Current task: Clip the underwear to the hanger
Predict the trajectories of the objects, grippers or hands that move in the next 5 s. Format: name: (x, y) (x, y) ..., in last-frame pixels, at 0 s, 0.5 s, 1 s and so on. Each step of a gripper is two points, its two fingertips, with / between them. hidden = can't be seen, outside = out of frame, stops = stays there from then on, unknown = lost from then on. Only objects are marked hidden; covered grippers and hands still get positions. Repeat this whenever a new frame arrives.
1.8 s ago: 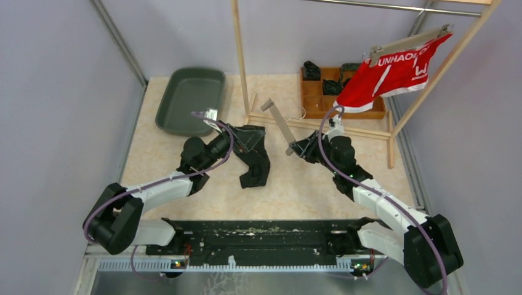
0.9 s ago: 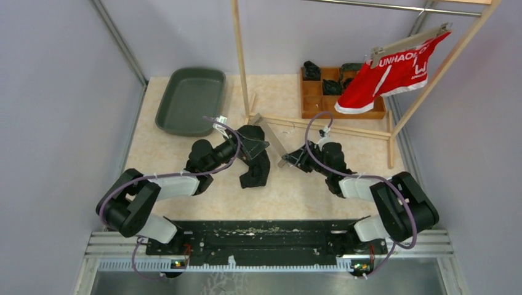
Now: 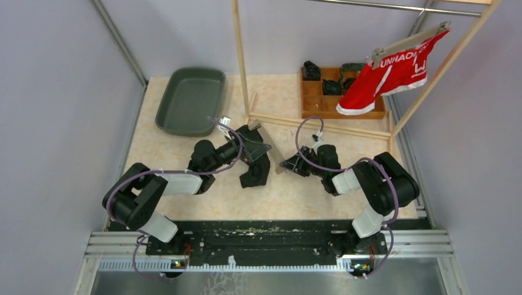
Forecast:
black underwear: (254, 156) (254, 155) (254, 155) (254, 155) (254, 154) (254, 154) (254, 154) (255, 154) (255, 155) (257, 152) (263, 149)
beige clip hanger: (271, 145) (270, 144) (270, 144) (270, 144) (274, 137) (282, 126) (294, 125) (298, 126) (301, 125) (298, 120) (294, 115)
robot's left gripper: (264, 143)/(271, 146) (264, 143)/(271, 146) (264, 143)/(271, 146) (264, 143)/(271, 146) (257, 137)/(265, 140) (247, 143)/(259, 143) (258, 156)/(273, 156) (259, 165)/(274, 166) (266, 167)/(266, 167) (261, 156)/(261, 156) (264, 146)/(264, 146)
robot's right gripper: (282, 163)/(285, 165) (281, 162)/(284, 164) (281, 162)/(286, 165) (283, 163)/(283, 164) (286, 163)/(286, 164) (294, 145)/(295, 145) (304, 148)/(305, 149) (307, 146)/(309, 146) (310, 145)/(311, 146) (310, 144)/(311, 144) (306, 141)/(307, 141)

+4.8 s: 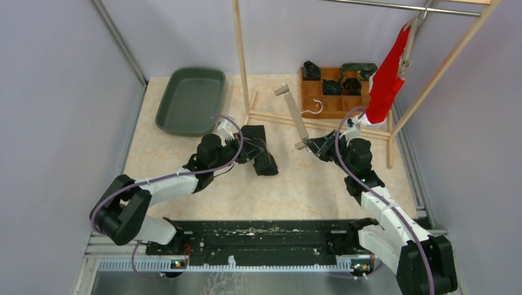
black underwear: (259, 150) (268, 149) (274, 150) (275, 146) (275, 143) (276, 143) (278, 144) (282, 147) stops
robot's left gripper: (263, 149)/(263, 149) (269, 147)/(269, 147) (274, 141)/(274, 141) (276, 131)/(276, 131) (278, 131)/(278, 131) (278, 128)/(278, 128) (279, 129)/(279, 129) (284, 133)/(284, 133) (287, 133)/(287, 133) stops

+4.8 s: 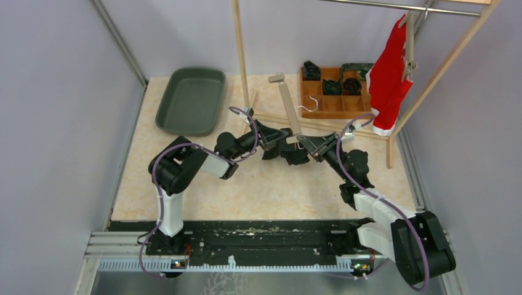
black underwear: (285, 149) (285, 148) (285, 148) (285, 148) (287, 151) (290, 157) (291, 162) (293, 170) (294, 175) stops
beige clip hanger: (290, 108) (290, 110) (290, 110) (290, 111) (290, 115) (293, 132) (300, 154) (306, 168) (309, 174) stops
robot's left gripper: (289, 133)/(289, 133) (288, 134)/(288, 134) (288, 134)/(288, 134) (288, 134)/(288, 134) (289, 136)/(289, 136) (290, 148)/(290, 148) (298, 165)/(298, 165) (300, 191)/(302, 185) (293, 176)/(304, 174) (279, 174)/(294, 174) (277, 170)/(294, 171)
robot's right gripper: (299, 137)/(299, 137) (299, 138)/(299, 139) (299, 138)/(299, 139) (298, 138)/(299, 139) (298, 139)/(299, 141) (300, 151)/(303, 154) (310, 160)/(316, 165) (316, 150)/(324, 154) (311, 151)/(322, 153) (304, 146)/(315, 148) (300, 151)/(312, 152)

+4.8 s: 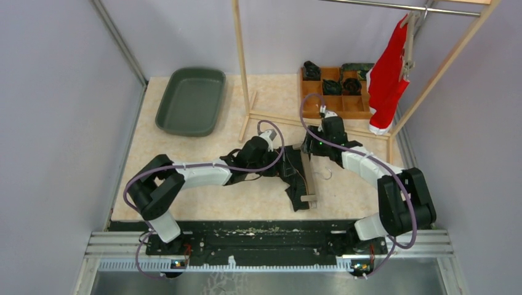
black underwear: (294, 175) (294, 176) (294, 176) (293, 173) (291, 175) (291, 177) (293, 180) (294, 184) stops
beige clip hanger: (309, 174) (309, 174) (308, 172) (302, 161) (295, 160) (292, 160) (292, 161) (292, 162) stops
robot's left gripper: (279, 170)/(295, 171) (278, 164)/(296, 165) (279, 163)/(297, 165) (288, 166)/(305, 169) (295, 169)/(303, 170) (295, 172)/(296, 172) (296, 171)/(297, 172) (298, 174)/(298, 174) (297, 174)/(298, 175) (297, 175)/(298, 175) (291, 169)/(298, 172)
robot's right gripper: (301, 148)/(313, 149) (298, 156)/(310, 156) (302, 158)/(306, 159) (298, 144)/(303, 145) (293, 142)/(298, 144) (292, 131)/(306, 136) (294, 127)/(305, 132) (294, 125)/(303, 130) (299, 122)/(305, 126) (302, 123)/(303, 123) (305, 123)/(305, 123)

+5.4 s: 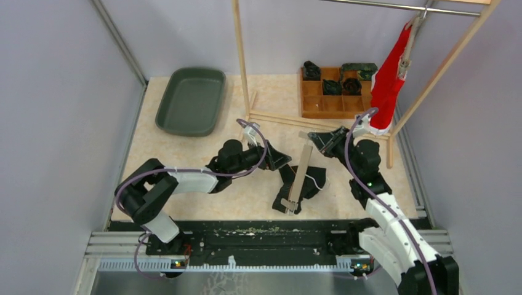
black underwear: (299, 186) (299, 190) (300, 193) (299, 193) (289, 187) (276, 177) (273, 171) stops
beige clip hanger: (302, 173) (307, 184) (312, 196) (312, 198) (308, 194) (302, 182) (299, 174) stops
robot's left gripper: (279, 155)/(291, 158) (292, 157)/(306, 164) (293, 164)/(308, 173) (295, 166)/(298, 168) (283, 162)/(283, 162) (258, 145)/(258, 145) (244, 135)/(261, 137) (244, 156)/(252, 158) (245, 156)/(255, 157) (244, 154)/(254, 155) (248, 155)/(250, 155)
robot's right gripper: (312, 133)/(313, 134) (320, 150)/(321, 150) (324, 158)/(325, 159) (325, 161)/(326, 161) (316, 155)/(317, 156) (304, 146)/(306, 146) (302, 136)/(303, 136) stops

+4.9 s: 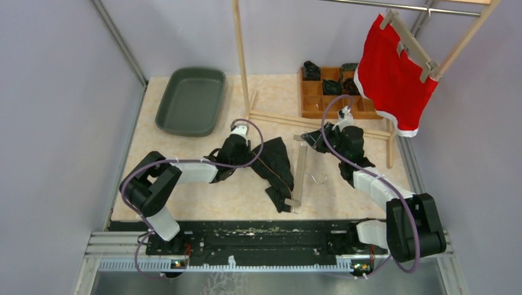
black underwear: (275, 171) (276, 171) (279, 166) stops
robot's left gripper: (246, 155)/(251, 155) (251, 146)/(251, 146) (262, 128)/(262, 128) (271, 120)/(271, 120) (274, 119)/(274, 119) (274, 120)/(274, 120) (274, 118)/(274, 118) (275, 118)/(275, 118) (276, 118)/(276, 118) stops
robot's right gripper: (304, 135)/(306, 136) (304, 135)/(305, 135) (298, 130)/(299, 130) (296, 129)/(297, 129) (295, 129)/(296, 128) (295, 129)/(296, 129) (295, 128)/(296, 128) stops

